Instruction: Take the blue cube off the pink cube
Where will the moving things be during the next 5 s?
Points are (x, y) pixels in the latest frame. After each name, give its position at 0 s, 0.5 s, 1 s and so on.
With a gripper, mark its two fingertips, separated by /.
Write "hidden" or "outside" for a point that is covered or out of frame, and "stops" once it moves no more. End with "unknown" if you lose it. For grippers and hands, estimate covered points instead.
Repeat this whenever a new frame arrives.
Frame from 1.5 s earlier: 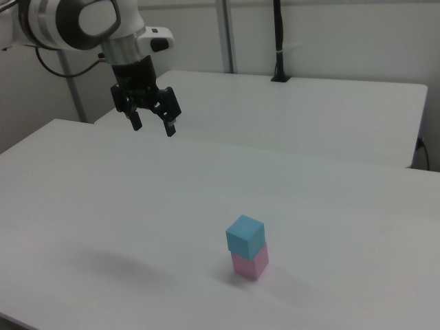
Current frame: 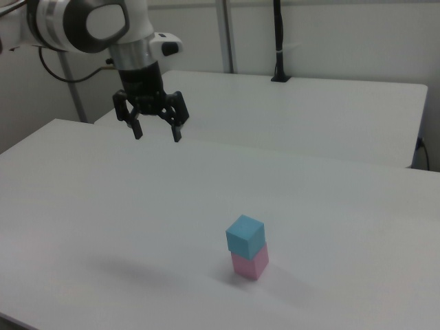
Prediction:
blue cube: (245, 237) (245, 237) (245, 237) (246, 237) (247, 237) (249, 237) (256, 238) (251, 238) (250, 237) (250, 237) (250, 224)
gripper: (177, 141)/(141, 138) (230, 181)/(186, 181) (245, 205)/(207, 197) (255, 225)/(220, 215) (255, 241)/(226, 233) (246, 241)/(236, 238) (250, 233)/(232, 227) (266, 230)/(230, 223) (266, 234)/(231, 227) (268, 241)/(233, 233) (254, 241)/(233, 236)

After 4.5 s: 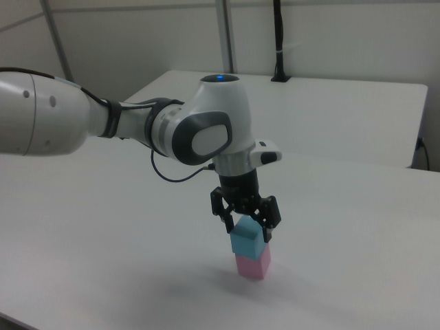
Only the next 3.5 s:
blue cube: (250, 237) (250, 225) (250, 212) (227, 194) (211, 196) (200, 208) (195, 214) (195, 214)
gripper: (268, 241)/(233, 233) (255, 241)/(234, 236) (256, 223)/(235, 219) (242, 195)/(223, 191) (199, 199)/(183, 195) (201, 217)/(185, 214) (208, 215)/(181, 209) (192, 185)/(170, 175)

